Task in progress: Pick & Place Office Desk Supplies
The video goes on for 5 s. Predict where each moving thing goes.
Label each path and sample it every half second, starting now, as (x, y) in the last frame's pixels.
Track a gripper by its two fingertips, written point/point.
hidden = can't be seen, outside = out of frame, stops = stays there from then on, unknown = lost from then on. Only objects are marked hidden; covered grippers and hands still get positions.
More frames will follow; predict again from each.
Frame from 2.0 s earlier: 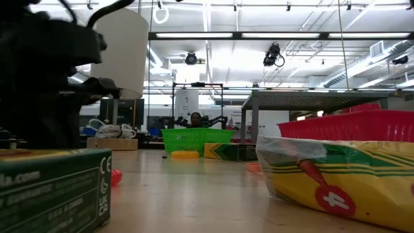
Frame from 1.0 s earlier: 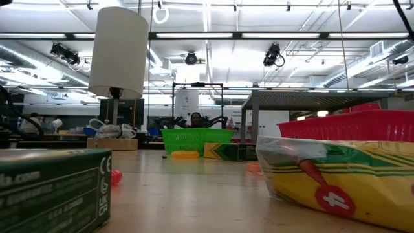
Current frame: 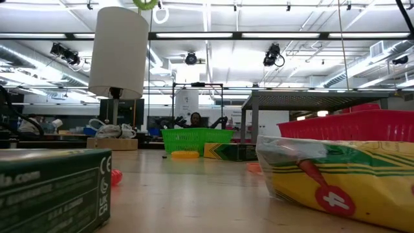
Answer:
green spiral hair tie: (146, 1) (146, 5) (154, 3) (155, 4) (156, 6) (160, 13) (187, 32) (276, 77) (318, 87) hidden hidden
robot's left gripper: outside outside outside outside outside outside (144, 14)/(127, 6) (133, 27)/(110, 18) (134, 56)/(111, 53) (107, 67)/(59, 51) (111, 146)/(59, 140)
robot's right gripper: outside outside outside outside/(173, 4) outside/(156, 2) (154, 12)/(155, 12) (172, 36)/(174, 36) (296, 89)/(295, 88) (362, 119)/(352, 117) (355, 133)/(339, 124) (309, 77)/(301, 76)

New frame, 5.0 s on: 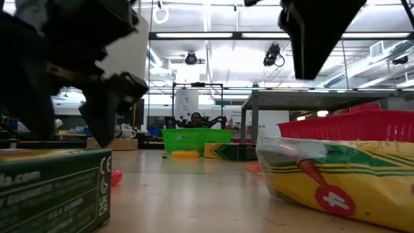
red spiral hair tie: (102, 177) (107, 176) (121, 167) (125, 119) hidden hidden hidden hidden hidden hidden hidden
robot's left gripper: (109, 142)/(56, 135) (126, 182)/(76, 184) (127, 191)/(125, 191) (140, 99)/(139, 100) outside outside outside outside outside outside outside
robot's right gripper: (310, 80)/(301, 79) (310, 69)/(302, 68) (307, 66)/(302, 65) (277, 48)/(276, 45) outside outside outside outside outside outside outside

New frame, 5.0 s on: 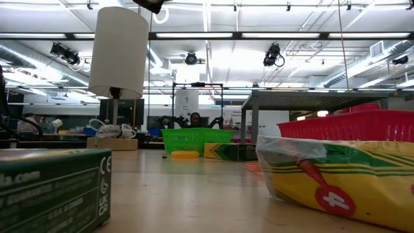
red spiral hair tie: hidden (169, 10) (243, 46) (309, 89) (349, 118) hidden hidden hidden hidden hidden hidden
robot's left gripper: outside (167, 15)/(140, 0) (169, 14)/outside (170, 15)/(146, 1) (168, 16)/(143, 1) (167, 16)/(143, 2) (156, 32)/(130, 19) (137, 59)/(112, 49) (134, 57)/(107, 46) (138, 53)/(112, 41) (138, 53)/(112, 42)
robot's right gripper: outside outside (249, 45)/(248, 45) (325, 65)/(324, 65) (357, 117)/(356, 117) (346, 134)/(338, 131) (353, 135)/(333, 127) (304, 89)/(291, 88) (272, 100)/(256, 104) (264, 148)/(255, 145) (266, 172)/(261, 164)

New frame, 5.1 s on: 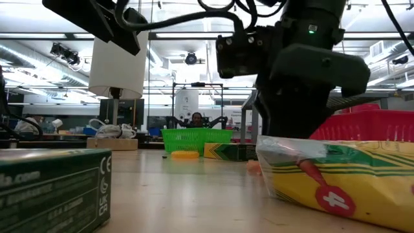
thin orange band: (267, 168) (247, 164) (154, 83) (139, 73) (148, 87) (176, 108) (204, 129) hidden hidden hidden hidden
robot's left gripper: (138, 53)/(112, 42) (138, 53)/(112, 41) outside outside (125, 19)/(114, 10) (129, 29)/(121, 23) (135, 53)/(130, 48) (147, 75)/(140, 69) (153, 92)/(146, 85) (163, 121)/(155, 117) (172, 140)/(162, 140)
robot's right gripper: (267, 175)/(263, 168) (246, 169)/(246, 169) (131, 58)/(131, 58) (122, 42)/(122, 42) (148, 76)/(148, 76) (190, 106)/(190, 106) (199, 122)/(199, 122) (197, 123)/(199, 123) (188, 116)/(191, 113) (191, 64)/(195, 62) (216, 74)/(219, 71)

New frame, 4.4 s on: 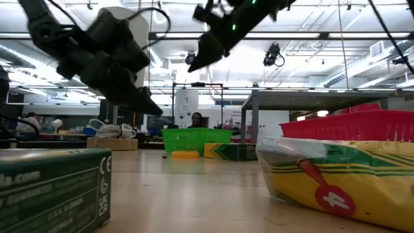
yellow spiral hair tie: (185, 155) (186, 155) (187, 155) (185, 152) (185, 146) (179, 94) (156, 32) (146, 8) (164, 13) (181, 17) (188, 25)
robot's left gripper: (162, 113)/(154, 108) (171, 136)/(161, 135) (178, 152)/(168, 155) (179, 157)/(172, 160) (175, 155)/(175, 155) (177, 98)/(177, 98) (151, 19)/(150, 18) (131, 1)/(130, 0) (156, 15)/(155, 14) (176, 14)/(175, 13) (178, 11)/(177, 11)
robot's right gripper: (187, 73)/(192, 70) (213, 71)/(216, 68) (223, 66)/(227, 63) (235, 51)/(239, 49) (236, 47)/(239, 45) (236, 46)/(238, 46) (205, 1)/(202, 10) outside outside/(188, 1) (193, 5)/(187, 14) (191, 6)/(188, 12)

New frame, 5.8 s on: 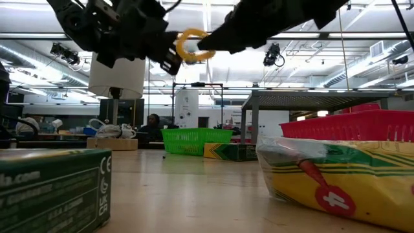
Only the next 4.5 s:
yellow spiral hair tie: (195, 45) (268, 78) (329, 104) (350, 118) hidden hidden hidden hidden hidden hidden
robot's left gripper: (176, 33)/(166, 25) (175, 60)/(166, 53) (178, 68)/(170, 61) (177, 77)/(170, 71) (163, 49)/(150, 42) (149, 9)/(138, 1) (119, 63)/(112, 56) (87, 83)/(78, 77) outside outside
robot's right gripper: (198, 44)/(198, 44) (269, 75)/(268, 75) (332, 100)/(331, 101) (354, 104)/(348, 109) (356, 102)/(342, 113) (320, 100)/(309, 106) (276, 83)/(269, 88) (251, 85)/(250, 88) (248, 95)/(247, 97) (249, 97)/(249, 98)

